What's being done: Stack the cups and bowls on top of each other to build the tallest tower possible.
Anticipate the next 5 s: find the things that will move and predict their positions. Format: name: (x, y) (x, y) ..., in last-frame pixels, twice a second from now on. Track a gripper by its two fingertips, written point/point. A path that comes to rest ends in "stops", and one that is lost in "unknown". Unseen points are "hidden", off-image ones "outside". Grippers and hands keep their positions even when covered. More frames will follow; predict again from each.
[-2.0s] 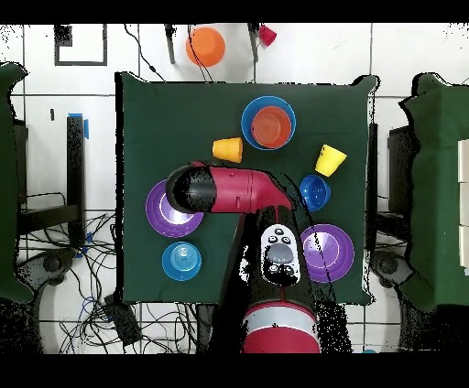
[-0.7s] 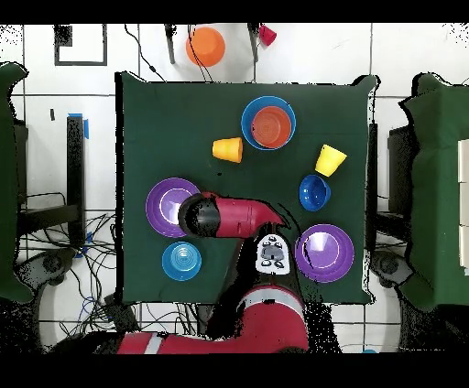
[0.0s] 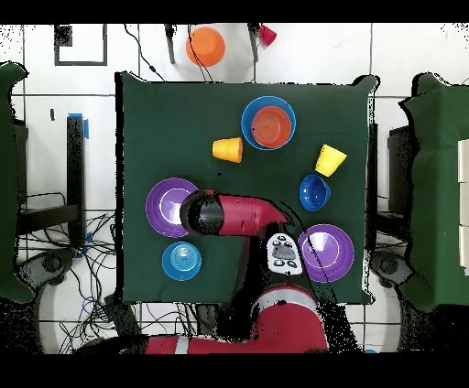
purple bowl: (175, 207) (175, 207) (175, 207) (175, 207) (175, 207) (175, 207) (175, 207) (176, 207) (178, 206) (182, 201) (191, 206)
gripper: (211, 196)/(225, 198) (210, 190)/(224, 192) (203, 189)/(218, 191) (192, 189)/(207, 190) (179, 193)/(194, 194) (177, 194)/(192, 195) (183, 200)/(197, 201) (200, 200)/(213, 202) (205, 202)/(218, 204) (205, 207)/(218, 209) (201, 210)/(214, 211)

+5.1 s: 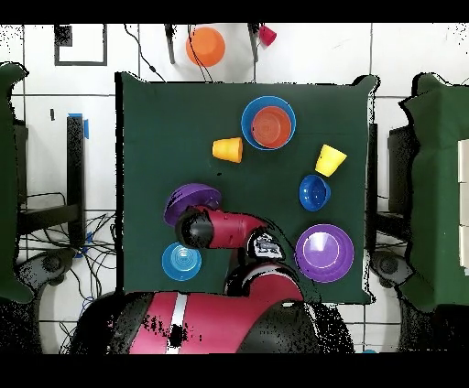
purple bowl: (192, 206) (191, 204) (183, 204) (181, 198) (186, 199) stops
gripper: (201, 210)/(214, 211) (200, 209)/(212, 210) (205, 206)/(206, 206) (208, 203)/(208, 203) (215, 199)/(215, 199) (215, 197)/(215, 197) (220, 196)/(220, 196) (218, 197)/(220, 197) (211, 195)/(226, 198) (210, 190)/(225, 193) (209, 182)/(224, 184)

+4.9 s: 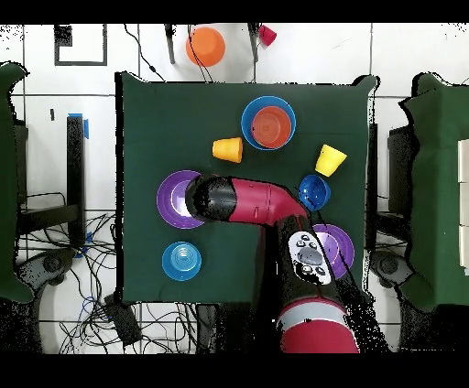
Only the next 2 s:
gripper: (210, 184)/(224, 186) (205, 181)/(219, 183) (203, 191)/(216, 193) (202, 195)/(215, 196) (207, 193)/(211, 193)

